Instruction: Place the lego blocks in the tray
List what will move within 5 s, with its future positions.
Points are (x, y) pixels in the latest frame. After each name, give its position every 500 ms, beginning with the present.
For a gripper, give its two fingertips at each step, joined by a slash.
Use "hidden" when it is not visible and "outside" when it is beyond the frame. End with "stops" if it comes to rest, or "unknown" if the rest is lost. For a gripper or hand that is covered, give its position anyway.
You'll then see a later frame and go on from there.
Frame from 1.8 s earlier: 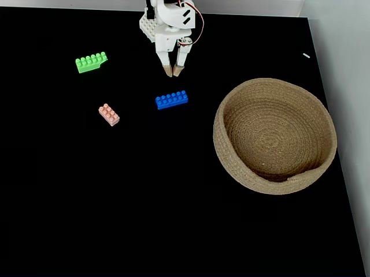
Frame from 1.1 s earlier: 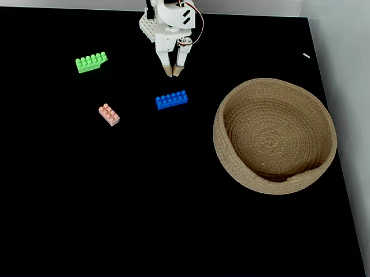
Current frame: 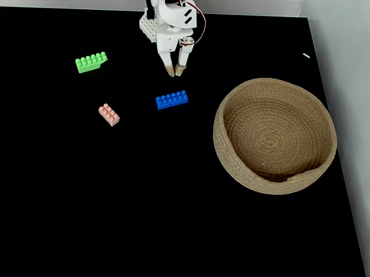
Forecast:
blue lego block: (172, 100) (172, 100) (172, 100) (172, 100) (172, 100) (172, 100) (182, 86) (220, 86) (262, 106) (275, 120) (275, 122)
white robot gripper: (173, 77)/(177, 76) (174, 77)/(180, 77) (178, 95)/(181, 96) (180, 90)/(178, 99) (178, 88)/(168, 109) (177, 91)/(169, 110) (189, 82)/(184, 94) (226, 82)/(226, 92) (259, 81)/(265, 96) (219, 86)/(205, 100) (159, 91)/(121, 102)

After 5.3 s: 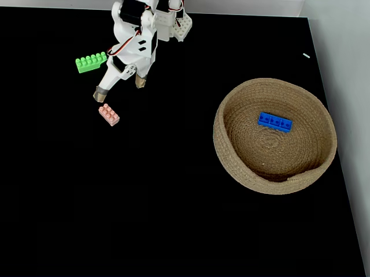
pink lego block: (109, 115) (109, 115) (113, 112) (149, 97) (212, 99) (259, 146) (273, 168) stops
white robot gripper: (139, 88)/(99, 102) (127, 100)/(92, 114) (122, 106)/(98, 119) (153, 93)/(142, 103) (208, 81)/(200, 92) (242, 94)/(235, 107) (193, 88)/(184, 107) (118, 62)/(117, 85) (102, 45)/(100, 75) (96, 50)/(94, 75) (90, 54)/(89, 66)

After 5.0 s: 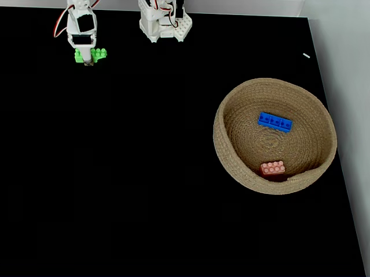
green lego block: (90, 55) (106, 59) (193, 61) (230, 120) (254, 158) (256, 161) stops
white robot gripper: (90, 54)/(89, 66) (105, 58)/(104, 70) (190, 58)/(194, 70) (231, 80)/(237, 84) (227, 89)/(232, 90) (175, 81)/(177, 84) (158, 77)/(161, 77) (157, 81)/(160, 82) (157, 78)/(161, 79) (156, 83)/(159, 85) (156, 88)/(158, 90)

